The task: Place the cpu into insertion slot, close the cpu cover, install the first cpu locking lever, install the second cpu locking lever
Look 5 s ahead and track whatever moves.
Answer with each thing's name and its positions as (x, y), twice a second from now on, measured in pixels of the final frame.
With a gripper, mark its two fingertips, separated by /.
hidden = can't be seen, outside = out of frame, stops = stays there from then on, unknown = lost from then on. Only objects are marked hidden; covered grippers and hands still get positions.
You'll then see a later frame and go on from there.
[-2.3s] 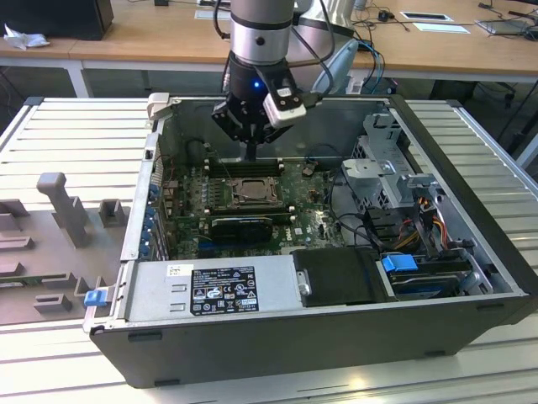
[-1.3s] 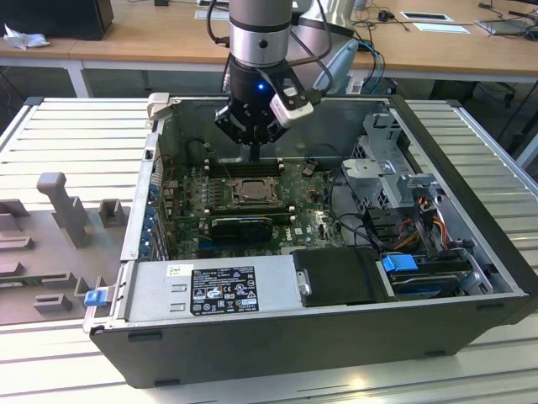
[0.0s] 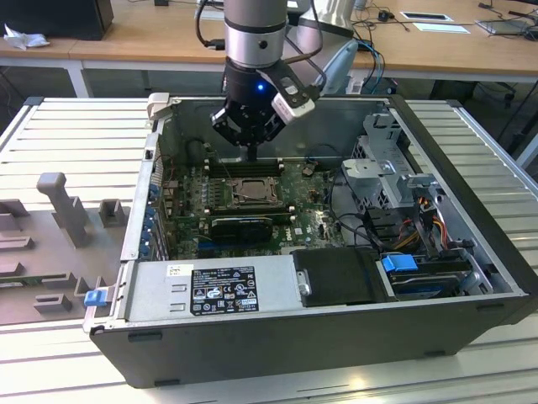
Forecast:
gripper: (252, 162)/(251, 162) (243, 162)/(242, 162) (242, 163)/(242, 163) (242, 164)/(242, 164) (234, 165)/(234, 165) (225, 166)/(225, 166) (217, 166)/(217, 166) (213, 166)/(213, 166) (212, 164)/(212, 164) (212, 161)/(212, 161) (217, 161)/(217, 161)

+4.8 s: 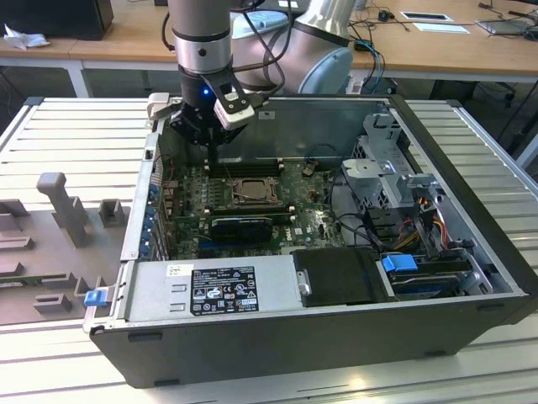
metal cpu locking lever: (223, 164) (231, 164) (244, 168) (250, 170) (250, 170) (250, 170) (250, 170) (250, 171) (251, 173) stops
gripper: (214, 161)/(214, 161) (223, 161)/(223, 161) (234, 162)/(234, 162) (243, 162)/(242, 162) (246, 162)/(245, 162) (249, 165)/(249, 165) (250, 167)/(250, 167) (253, 168)/(253, 168) (257, 170)/(257, 170) stops

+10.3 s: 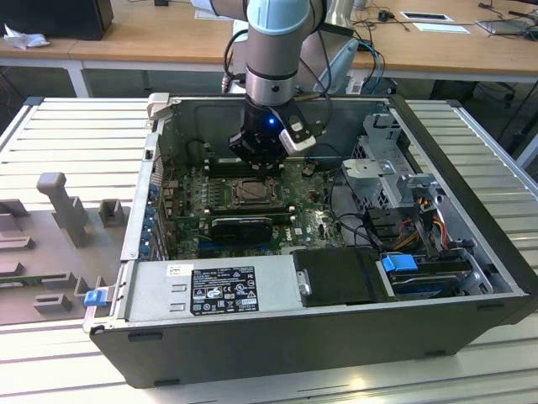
gripper: (261, 179)/(261, 179) (262, 180)/(262, 180) (262, 179)/(262, 179) (262, 173)/(262, 173) (262, 171)/(262, 172) (263, 172)/(262, 172) (263, 173)/(262, 173) (263, 175)/(263, 175) (263, 176)/(263, 177) (264, 168)/(264, 168) (264, 168)/(263, 168)

